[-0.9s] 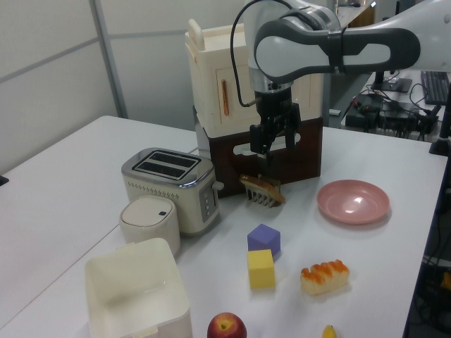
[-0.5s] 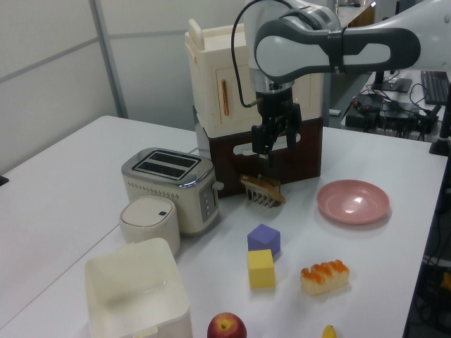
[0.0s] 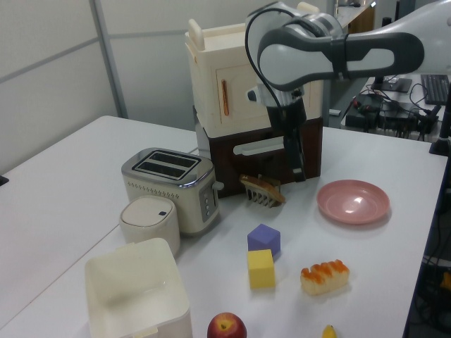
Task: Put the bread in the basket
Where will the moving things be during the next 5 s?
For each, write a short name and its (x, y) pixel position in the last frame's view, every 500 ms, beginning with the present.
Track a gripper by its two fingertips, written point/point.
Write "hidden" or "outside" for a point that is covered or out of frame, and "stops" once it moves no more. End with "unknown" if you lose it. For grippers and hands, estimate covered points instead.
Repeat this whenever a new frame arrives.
orange-topped bread roll: (325, 277) (325, 277) (325, 277) (325, 277) (324, 277) (301, 255) (254, 290) hidden hidden hidden hidden
gripper: (301, 164)/(301, 181) (316, 210)/(328, 232) (322, 241)/(337, 265) (315, 257)/(330, 283) (316, 267)/(327, 290) (300, 251)/(302, 259) (251, 284)/(249, 290) outside outside outside (247, 232)/(220, 262)

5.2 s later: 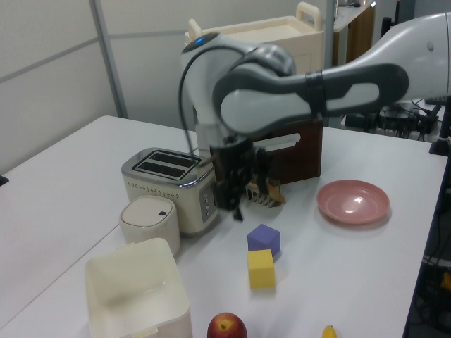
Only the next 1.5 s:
gripper: (265, 193)/(241, 218) (291, 154)/(270, 171) (288, 149)/(268, 165) unknown

